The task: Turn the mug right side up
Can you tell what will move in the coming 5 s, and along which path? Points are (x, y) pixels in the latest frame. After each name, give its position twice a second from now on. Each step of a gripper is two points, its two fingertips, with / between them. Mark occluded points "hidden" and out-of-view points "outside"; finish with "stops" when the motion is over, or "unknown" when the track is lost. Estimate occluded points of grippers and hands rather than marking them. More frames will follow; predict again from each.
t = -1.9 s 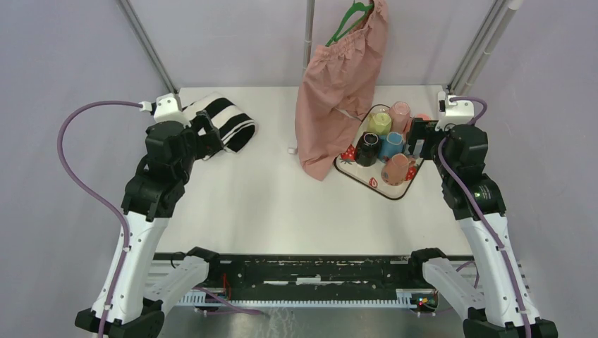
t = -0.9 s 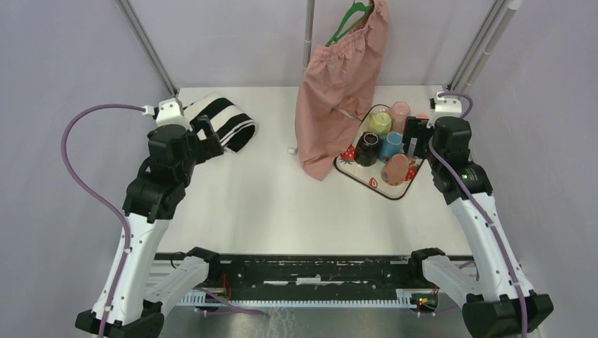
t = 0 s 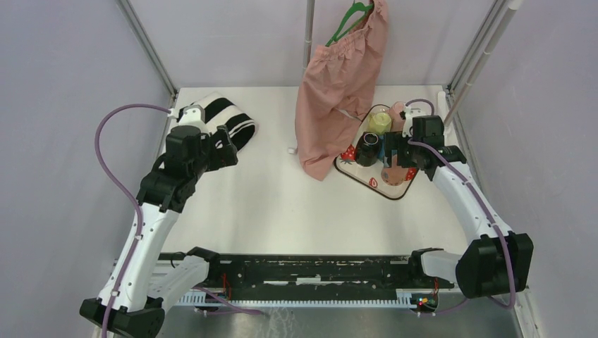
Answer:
orange flower mug: (396, 169) (396, 169) hidden (397, 168) (397, 168) (397, 168) (398, 169) (389, 182) (363, 203) (336, 207) (332, 205)
plain salmon mug: hidden (419, 128) (419, 128) (419, 128) (419, 128) (419, 128) (418, 129) (410, 141) (397, 163) (385, 174) (381, 176)
strawberry tray: (386, 151) (386, 151) (386, 151) (386, 151) (386, 151) (386, 151) (385, 153) (378, 165) (361, 181) (347, 185) (343, 184)
black mug: (367, 148) (367, 148) (367, 148) (368, 148) (368, 148) (369, 147) (369, 148) (359, 161) (339, 174) (322, 174) (319, 173)
yellow-green mug: (379, 126) (379, 126) (379, 126) (379, 126) (379, 126) (380, 125) (379, 127) (370, 139) (356, 153) (345, 157) (344, 156)
blue mug: (392, 147) hidden (392, 147) (392, 147) (392, 147) (392, 146) (392, 147) (383, 160) (364, 177) (346, 182) (342, 181)
small grey-blue mug: hidden hidden (414, 146) (414, 146) (414, 146) (414, 145) (414, 146) (406, 160) (388, 180) hidden (365, 192)
pale pink mug: (399, 117) (399, 117) (399, 117) (399, 117) (399, 117) (399, 116) (398, 117) (390, 129) (379, 147) (371, 156) (368, 156)
robot's right gripper: (385, 160)/(411, 158) (363, 175)/(384, 167) (357, 188)/(373, 176) (358, 186)/(369, 174) (361, 184)/(368, 175) (363, 183)/(364, 181) (363, 185)/(364, 183) (355, 198)/(356, 197) (327, 214)/(328, 212) (299, 204)/(300, 203) (288, 199)/(293, 193)

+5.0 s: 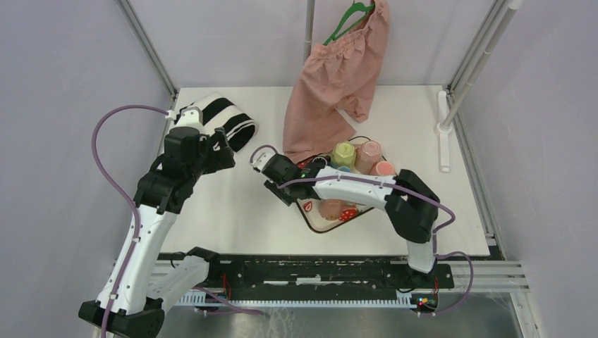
orange flower mug: (332, 204) (332, 204) (332, 204) (332, 204) (332, 204) (328, 203) (308, 200) (301, 203) stops
plain salmon mug: (381, 176) (381, 176) (381, 176) (381, 176) (381, 176) (378, 177) (362, 178) (355, 181) stops
strawberry tray: (343, 184) (343, 184) (343, 184) (343, 184) (343, 184) (340, 183) (324, 182) (318, 185) stops
black mug: (319, 173) (319, 173) (319, 173) (319, 173) (319, 173) (316, 172) (300, 168) (292, 171) stops
yellow-green mug: (344, 156) (344, 156) (344, 156) (344, 156) (344, 156) (341, 156) (327, 155) (320, 158) stops
blue mug: (342, 181) (342, 181) (342, 181) (342, 181) (342, 181) (339, 180) (321, 178) (314, 182) stops
small grey-blue mug: (365, 192) (365, 192) (365, 192) (365, 192) (365, 192) (362, 192) (344, 191) (336, 194) stops
pale pink mug: (368, 156) (368, 156) (368, 156) (368, 156) (368, 156) (365, 156) (350, 157) (344, 160) stops
robot's right gripper: (286, 196)/(291, 190) (337, 141)/(347, 136) (420, 166)/(431, 170) (403, 183)/(412, 188) (398, 186)/(403, 189) (397, 188)/(397, 188) (380, 191)/(380, 191) (377, 189)/(380, 190) (373, 158)/(383, 155) (314, 198)/(318, 184) (316, 208)/(317, 194)

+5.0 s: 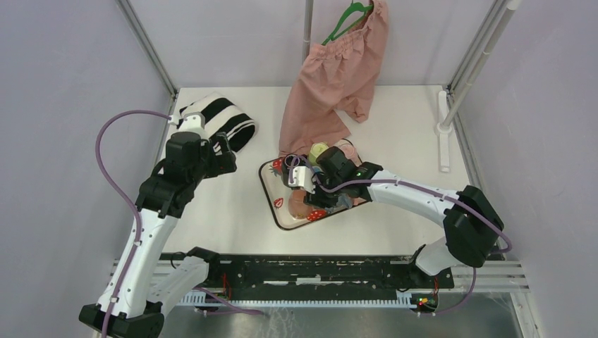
orange flower mug: (301, 203) (299, 203) (296, 203) (294, 201) (295, 201) (292, 192) (288, 174) (309, 135) (312, 115) (309, 107) (308, 102)
robot's left gripper: (204, 161)/(233, 156) (204, 161)/(232, 156) (203, 161)/(232, 156) (203, 161)/(231, 156) (202, 161)/(230, 155) (205, 160)/(233, 155) (207, 151)/(235, 147) (243, 143)/(264, 148) (267, 137)/(281, 143) (282, 127)/(294, 134) (296, 116)/(306, 124)
robot's right gripper: (315, 207)/(316, 193) (310, 207)/(311, 197) (307, 204)/(308, 199) (306, 201)/(306, 198) (306, 203)/(307, 200) (302, 200)/(304, 197) (297, 185)/(299, 183) (319, 145)/(321, 144) (317, 130)/(318, 129) (314, 120)/(314, 119) (309, 120)/(309, 119)

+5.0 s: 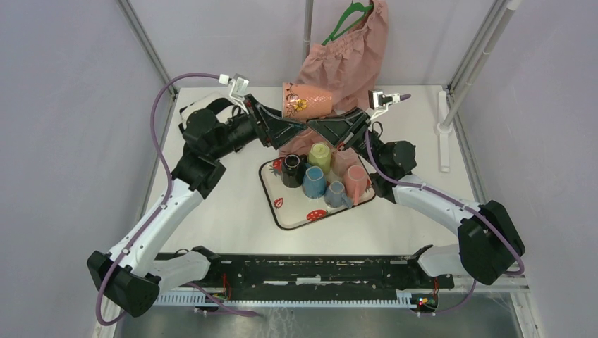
orange flower mug: (307, 102) (307, 100) (308, 100) (309, 100) (309, 100) (310, 103) (307, 108) (289, 113) (258, 127) (252, 133) (259, 124)
robot's left gripper: (297, 116)/(307, 124) (303, 120)/(309, 126) (306, 123)/(310, 128) (308, 125)/(311, 129) (308, 125)/(310, 127) (308, 129)/(310, 131) (305, 133)/(307, 134) (290, 135)/(293, 136) (250, 151)/(254, 150) (252, 151)/(255, 150) (258, 140)/(261, 140)
robot's right gripper: (309, 120)/(309, 119) (308, 118)/(308, 117) (309, 118)/(308, 117) (309, 119)/(308, 118) (308, 119)/(307, 118) (308, 127)/(307, 123) (317, 149)/(320, 142) (332, 163)/(342, 156) (336, 166)/(347, 159) (338, 168)/(351, 161) (341, 173)/(355, 165)

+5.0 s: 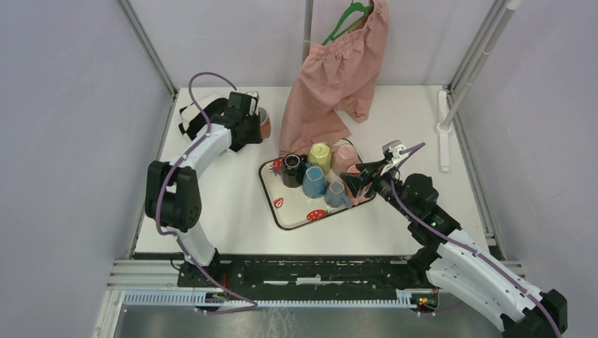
robot's left gripper: (258, 140)/(261, 140) (260, 143)/(263, 144) (262, 146)/(265, 146) (261, 146)/(265, 146) (261, 146)/(265, 146) (261, 149)/(267, 149) (257, 146)/(268, 148) (246, 119)/(257, 120) (227, 119)/(242, 117) (206, 123)/(232, 113) (205, 126)/(231, 116)
robot's right gripper: (341, 173)/(355, 165) (340, 176)/(355, 167) (340, 177)/(355, 169) (341, 178)/(356, 170) (342, 179)/(357, 171) (342, 179)/(357, 171) (342, 179)/(357, 171) (352, 172)/(369, 165) (357, 175)/(372, 169) (352, 186)/(365, 183) (352, 190)/(364, 188)

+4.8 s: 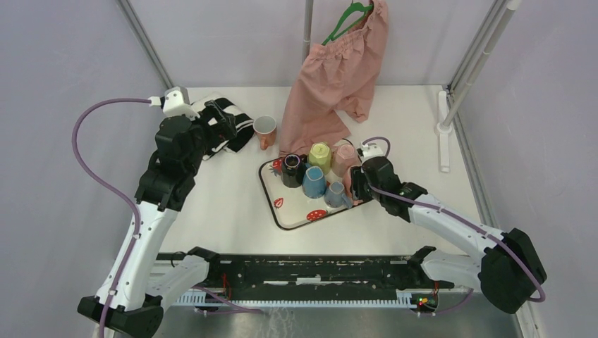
plain salmon mug: (355, 181) (355, 181) (355, 181) (356, 180) (358, 179) (359, 177) (356, 166) (341, 145) (331, 128) stops
robot's left gripper: (204, 126)/(231, 115) (206, 127)/(233, 117) (207, 129)/(234, 119) (209, 129)/(236, 119) (211, 129)/(238, 120) (214, 132)/(240, 123) (223, 134)/(248, 127) (246, 135)/(268, 135) (288, 142)/(304, 155) (304, 142)/(313, 159) (320, 147)/(325, 163)
robot's right gripper: (351, 189)/(363, 186) (353, 191)/(364, 189) (354, 192)/(363, 190) (357, 191)/(360, 190) (360, 192)/(363, 191) (364, 189)/(367, 188) (361, 181)/(363, 180) (342, 162)/(345, 160) (328, 144)/(330, 142) (325, 143)/(325, 140) (325, 146)/(325, 143)

